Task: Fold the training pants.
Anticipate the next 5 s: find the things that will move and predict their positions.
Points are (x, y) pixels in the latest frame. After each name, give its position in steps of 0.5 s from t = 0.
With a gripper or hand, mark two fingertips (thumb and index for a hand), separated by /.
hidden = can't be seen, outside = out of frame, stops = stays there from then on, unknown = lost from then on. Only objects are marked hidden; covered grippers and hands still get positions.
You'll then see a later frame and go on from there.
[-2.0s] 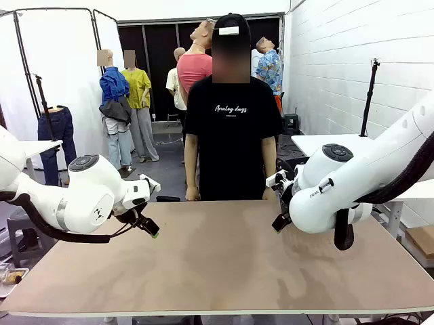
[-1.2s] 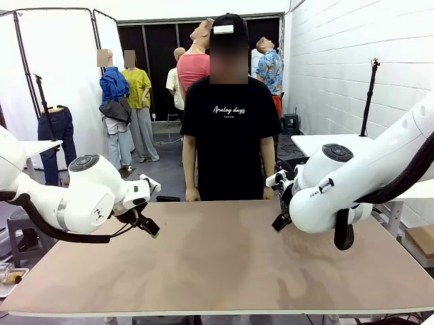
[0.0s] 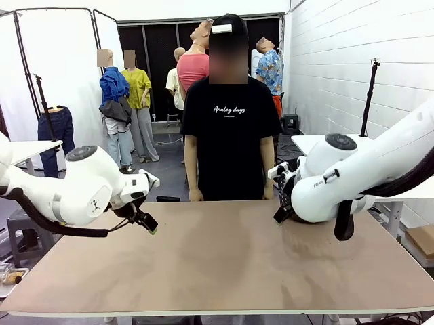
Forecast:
gray training pants: hidden (310, 188) (310, 188) (310, 188) (310, 188) (310, 188) (310, 190) (310, 190) (305, 143) (298, 85) (227, 91)
hand on the left: (203, 200)/(199, 207) (204, 200)/(200, 207) (208, 200)/(204, 208) (218, 200)/(214, 208) (255, 192)/(254, 198) (309, 178)/(314, 183) (318, 181)/(321, 188) (322, 182)/(323, 190) (298, 111)/(301, 113) (267, 22)/(273, 18) (192, 37)/(190, 39)
hand on the right: (263, 199)/(267, 206) (264, 199)/(268, 206) (269, 198)/(273, 205) (282, 180)/(286, 186) (289, 169)/(294, 175) (293, 164)/(299, 168) outside outside outside (282, 162)/(286, 168) (271, 150)/(273, 158)
robot's left gripper: (154, 232)/(135, 222) (147, 206)/(128, 195) (141, 187)/(121, 174) stops
robot's right gripper: (297, 211)/(278, 223) (300, 182)/(281, 193) (303, 166)/(283, 180) stops

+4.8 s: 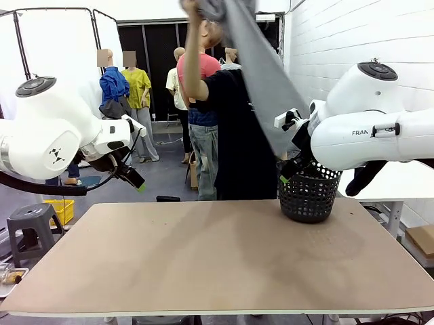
gray training pants: (256, 64) (184, 132) (225, 159) (226, 171) (227, 184) (224, 186) (221, 186) (227, 193) (228, 207) (231, 210) (222, 188)
hand on the left: (197, 3)/(194, 0) (185, 89)/(184, 97) (207, 135)/(215, 142) (211, 128)/(218, 131) (215, 121)/(221, 119) (211, 120)/(214, 118) (204, 121)/(206, 120) (197, 123)/(200, 127) (197, 148)/(201, 154) (207, 149)/(207, 161) (181, 127)/(186, 134)
hand on the right: (280, 160)/(285, 165) (257, 133)/(256, 148) (221, 120)/(215, 119) (222, 120)/(216, 121) (222, 120)/(216, 123) (228, 138)/(224, 142) (235, 160)/(233, 167) (258, 137)/(254, 144) (262, 162)/(257, 169) (260, 160)/(257, 169) (257, 130)/(252, 138)

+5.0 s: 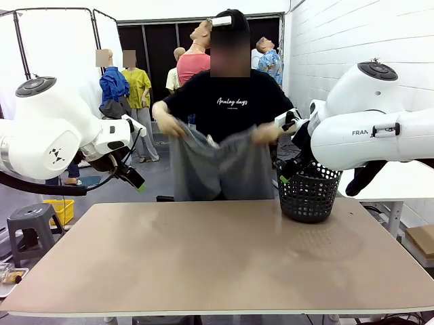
gray training pants: (222, 188) (221, 154) (218, 141) (219, 145) (225, 154) (228, 157) (233, 156) (226, 157) (221, 153) (216, 150) (218, 150)
hand on the left: (181, 127)/(186, 134) (177, 87)/(182, 95) (161, 60)/(160, 65) (179, 60)/(182, 59) (208, 76)/(216, 77) (221, 83)/(227, 87) (214, 104)/(220, 104) (214, 91)/(207, 93) (219, 84)/(212, 90) (224, 79)/(218, 86) (223, 80)/(217, 89)
hand on the right: (257, 130)/(252, 138) (261, 85)/(255, 93) (256, 62)/(250, 72) (244, 66)/(237, 75) (232, 81)/(229, 91) (227, 88)/(224, 97) (240, 85)/(233, 94) (237, 91)/(232, 100) (244, 137)/(243, 147) (247, 179)/(247, 193) (249, 169)/(249, 188)

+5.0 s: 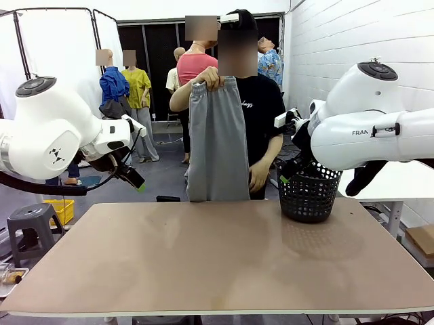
gray training pants: (218, 150) (224, 151) (220, 158) (217, 163) (209, 161) (205, 161) (210, 158) (214, 158) (217, 161) (220, 164) (222, 167)
hand on the left: (223, 80)/(217, 89) (234, 79)/(229, 87) (225, 97)/(221, 107) (216, 109)/(213, 120) (209, 103)/(207, 112) (210, 105)/(207, 114) (218, 104)/(215, 115) (226, 103)/(220, 118) (236, 105)/(223, 123) (245, 107)/(226, 129) (249, 113)/(228, 135)
hand on the right: (249, 169)/(249, 188) (236, 81)/(230, 86) (230, 95)/(224, 103) (225, 103)/(221, 113) (244, 118)/(246, 129) (266, 169)/(269, 177) (269, 186)/(271, 195) (275, 181)/(278, 190) outside outside outside

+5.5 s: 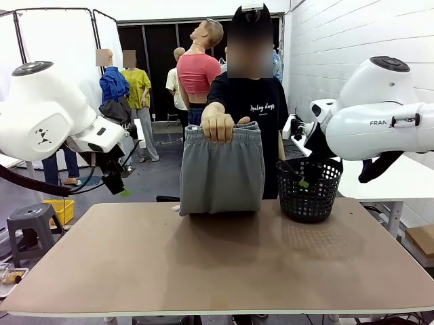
hand on the left: (249, 120)/(229, 142) (249, 122)/(228, 143) (250, 124)/(229, 145) (252, 125)/(231, 146) (252, 127)/(231, 148) (253, 127)/(232, 148) (255, 127)/(234, 148) (255, 125)/(234, 146) stops
robot's left gripper: (125, 195)/(122, 173) (118, 203)/(126, 180) (118, 200)/(125, 177) (127, 201)/(134, 180) (141, 196)/(149, 176) (156, 196)/(164, 175) (171, 191)/(173, 170) (182, 187)/(181, 167) (182, 188)/(182, 168) (185, 188)/(185, 168) (194, 181)/(192, 161)
robot's right gripper: (310, 164)/(304, 185) (311, 167)/(312, 190) (311, 168)/(312, 191) (301, 175)/(303, 196) (294, 173)/(296, 193) (278, 167)/(279, 188) (270, 168)/(272, 188) (265, 169)/(268, 189) (266, 168)/(270, 188) (261, 164)/(264, 185) (255, 167)/(258, 189)

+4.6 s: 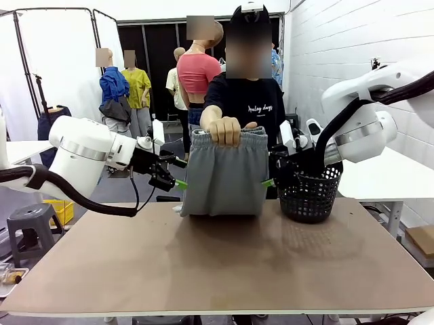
hand on the left: (256, 125)/(236, 145) (258, 125)/(237, 146) (258, 125)/(237, 146) (258, 126)/(238, 146) (258, 126)/(238, 146) (259, 126)/(239, 147) (259, 127)/(240, 147) (253, 124)/(241, 140) (235, 134)/(228, 145) (197, 161)/(194, 167) (205, 177)/(201, 184)
robot's left gripper: (186, 186)/(186, 166) (196, 182)/(194, 162) (204, 186)/(203, 167) (212, 181)/(209, 162) (214, 181)/(212, 162) (217, 171)/(216, 162) (217, 166)/(217, 165) stops
robot's right gripper: (260, 163)/(262, 184) (254, 167)/(257, 189) (245, 163)/(249, 186) (243, 163)/(249, 185) (241, 161)/(248, 182) (240, 163)/(244, 176) (241, 166)/(242, 168) (240, 162)/(240, 163) stops

